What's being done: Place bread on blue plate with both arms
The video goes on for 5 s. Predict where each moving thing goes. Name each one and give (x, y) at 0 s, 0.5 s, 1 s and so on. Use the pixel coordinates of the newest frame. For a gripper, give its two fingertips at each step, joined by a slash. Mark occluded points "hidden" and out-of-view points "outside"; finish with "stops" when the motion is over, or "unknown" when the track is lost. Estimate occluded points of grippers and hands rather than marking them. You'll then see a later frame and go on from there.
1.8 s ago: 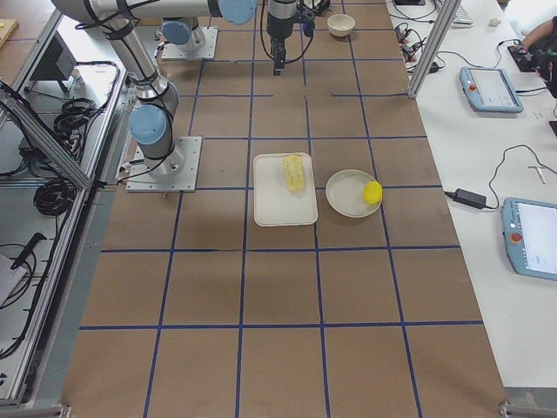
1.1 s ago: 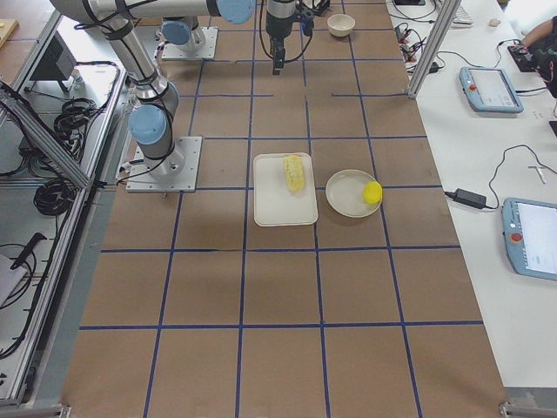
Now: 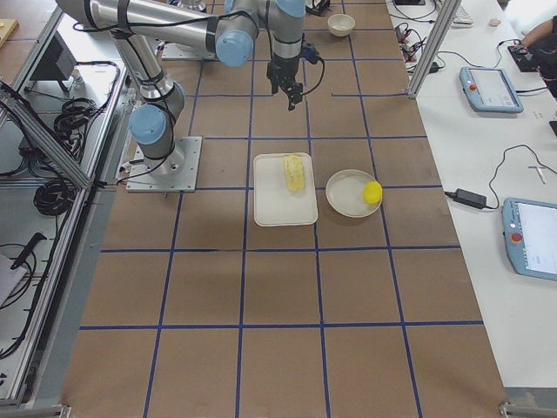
yellow bread: (294, 172) (294, 172) (294, 172) (294, 172) (295, 172) (297, 172) (299, 169) (299, 159) (291, 146) (289, 122) (287, 97)
left gripper: (292, 110)/(274, 94) (294, 130)/(272, 117) (298, 144)/(275, 134) (303, 157)/(279, 150) (306, 168)/(283, 163) (304, 165)/(290, 162) (303, 161)/(295, 158) (305, 151)/(299, 148) (299, 140)/(295, 136) (297, 117)/(293, 112) (294, 92)/(292, 87)

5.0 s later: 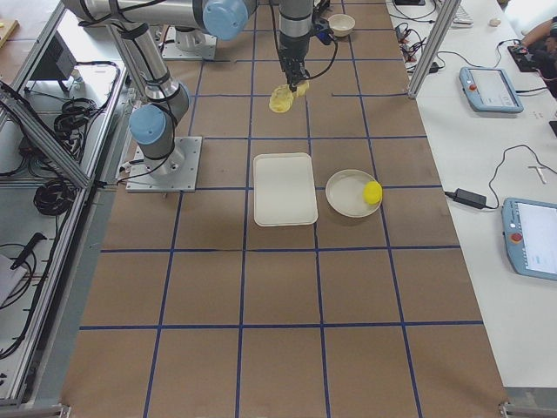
yellow bread: (287, 96) (286, 93) (284, 90) (282, 84) (280, 78) (279, 76) (278, 83) (277, 91) (276, 98) (275, 102) (278, 102)
blue plate: hidden hidden hidden hidden hidden hidden hidden hidden (307, 62) (310, 79) (312, 91)
left gripper: (294, 91)/(292, 86) (293, 89)/(290, 83) (291, 86)/(289, 80) (289, 80)/(286, 75) (287, 74)/(284, 69) (286, 72)/(283, 67) (285, 79)/(283, 73) (284, 87)/(282, 81) (283, 93)/(281, 88) (283, 98)/(281, 92) (286, 98)/(283, 93)
right gripper: outside outside outside outside outside outside outside outside (309, 44)/(309, 38) (312, 58)/(312, 49) (314, 68)/(315, 57)

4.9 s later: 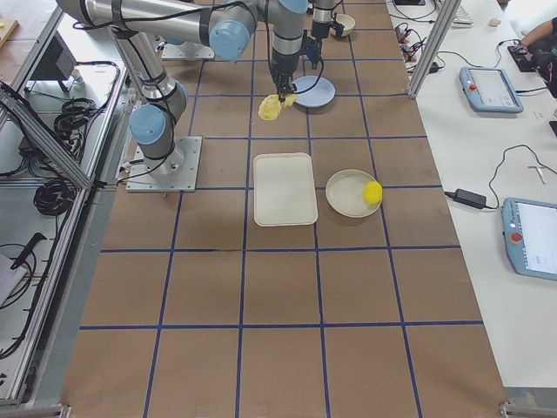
yellow bread: (275, 105) (289, 93) (302, 81) (312, 73) (314, 77) (312, 80) stops
left gripper: (283, 101)/(280, 96) (295, 90)/(293, 85) (308, 79)/(306, 73) (317, 71)/(316, 66) (320, 75)/(318, 69) (324, 78)/(318, 71) (328, 82)/(318, 72) (310, 84)/(302, 72) (288, 85)/(282, 72) (283, 86)/(280, 74) (279, 87)/(277, 75)

